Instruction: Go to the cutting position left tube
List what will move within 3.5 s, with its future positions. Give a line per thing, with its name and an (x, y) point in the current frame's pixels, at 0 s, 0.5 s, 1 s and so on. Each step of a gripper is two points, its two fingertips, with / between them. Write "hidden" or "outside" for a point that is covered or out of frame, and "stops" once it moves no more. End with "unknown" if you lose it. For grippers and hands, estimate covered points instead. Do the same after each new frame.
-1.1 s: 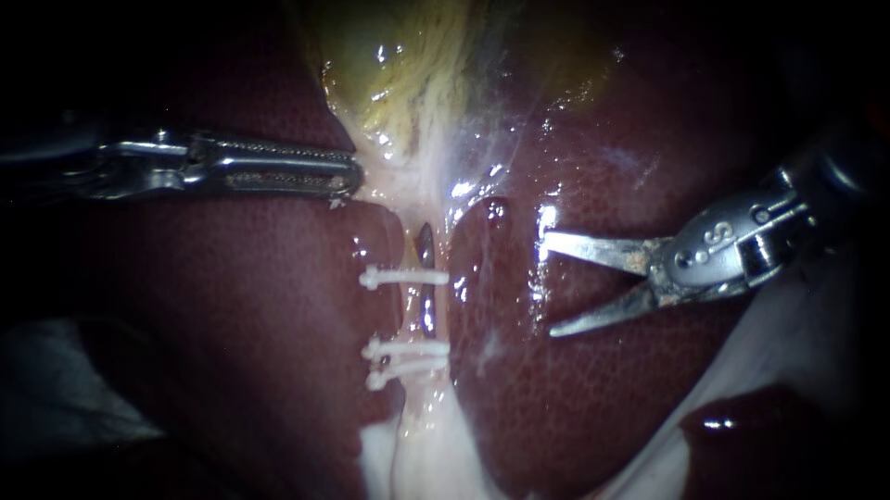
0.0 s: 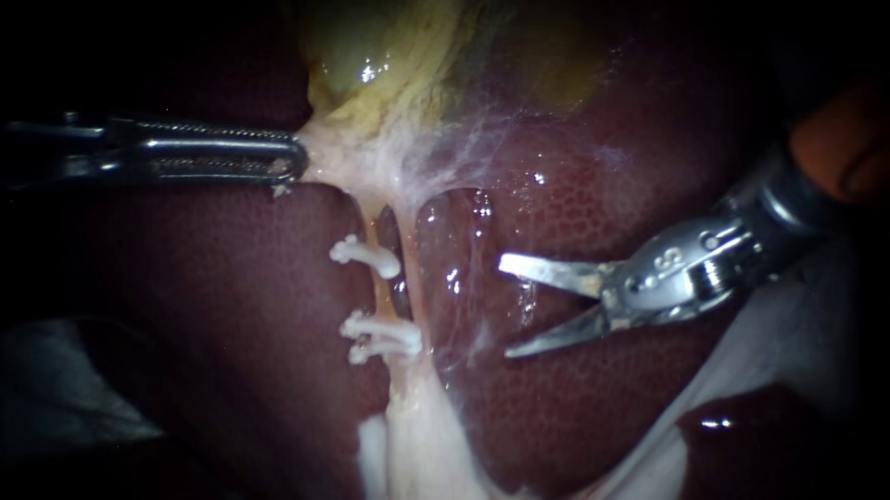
right gripper: (501, 262)/(505, 353) (427, 306)/(424, 387) (408, 302)/(405, 377) (396, 287)/(392, 360) (377, 289)/(380, 358) (348, 292)/(357, 359) (315, 294)/(326, 356) (295, 294)/(307, 354)

